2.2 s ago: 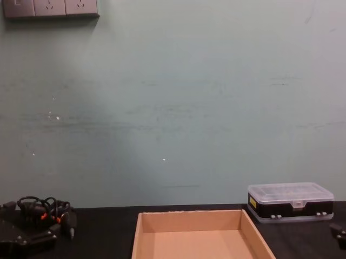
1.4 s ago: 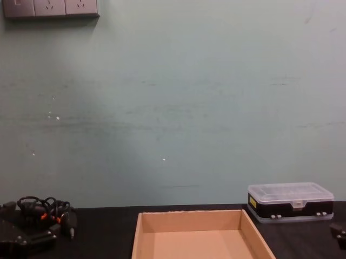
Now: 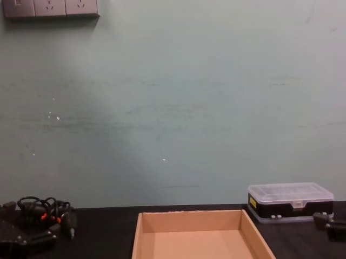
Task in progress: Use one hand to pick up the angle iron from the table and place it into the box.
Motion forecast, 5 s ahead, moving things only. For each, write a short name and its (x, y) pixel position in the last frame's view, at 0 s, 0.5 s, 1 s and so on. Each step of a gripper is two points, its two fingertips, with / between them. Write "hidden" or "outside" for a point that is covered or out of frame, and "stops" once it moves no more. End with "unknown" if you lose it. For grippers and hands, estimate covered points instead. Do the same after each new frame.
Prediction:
silver angle iron: hidden hidden hidden hidden hidden hidden hidden (307, 246) (267, 203) (236, 206) (230, 222)
robot's right gripper: (319, 221)/outside outside outside outside outside outside outside outside (248, 190)/(257, 181) (215, 195)/(226, 187) (211, 222)/(223, 214)

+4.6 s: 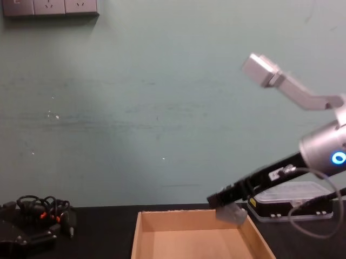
silver angle iron: (231, 209) (229, 226) (225, 241) (222, 250) (227, 250) stops
robot's right gripper: (213, 200)/(224, 192) (211, 224)/(223, 216) (210, 231)/(222, 222) (206, 233)/(225, 219) (204, 234)/(228, 217) (203, 232)/(227, 213) (216, 234)/(240, 207) outside/(274, 250) outside outside outside

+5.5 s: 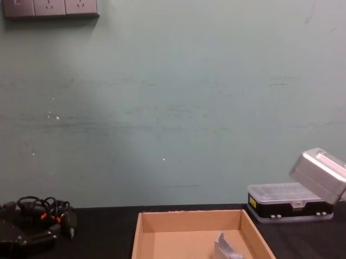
silver angle iron: hidden hidden hidden hidden (241, 254) (235, 231) (232, 214) (233, 217) (232, 220) (226, 227) (221, 232)
robot's right gripper: outside outside outside outside outside/(245, 257) (209, 226)/(224, 214) (214, 214)/(230, 205) (212, 213)/(228, 205) (214, 221)/(231, 214) (211, 222)/(234, 212) (207, 223)/(238, 211)

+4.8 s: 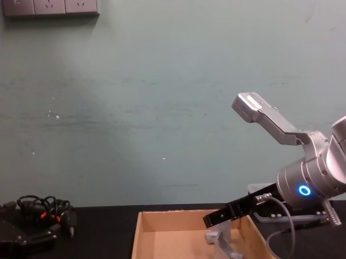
robot's right gripper: (207, 223)/(238, 211) (207, 223)/(238, 211) (206, 213)/(238, 198) (200, 208)/(235, 190) outside/(245, 238) outside outside outside outside outside outside

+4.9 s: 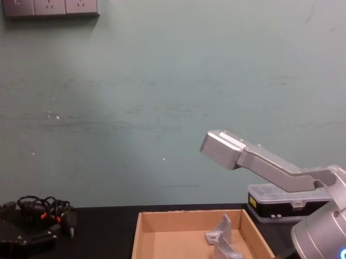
silver angle iron: hidden hidden hidden (182, 226) (182, 230) (183, 233) (183, 236) (184, 240) (185, 245) stops
robot's right gripper: outside outside outside/(185, 256) (186, 213)/(190, 211) (186, 212)/(189, 210) (186, 222)/(190, 220) (186, 227)/(190, 225) (186, 228)/(190, 226) (180, 231)/(193, 224) (174, 232)/(203, 215) (188, 205)/(224, 185)

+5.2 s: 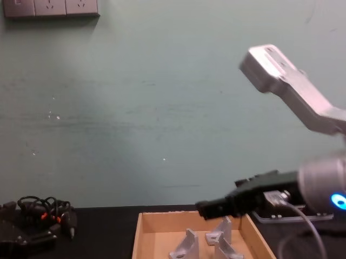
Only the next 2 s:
robot's right gripper: (201, 210)/(239, 188) (220, 235)/(262, 208) (224, 235)/(267, 209) stops

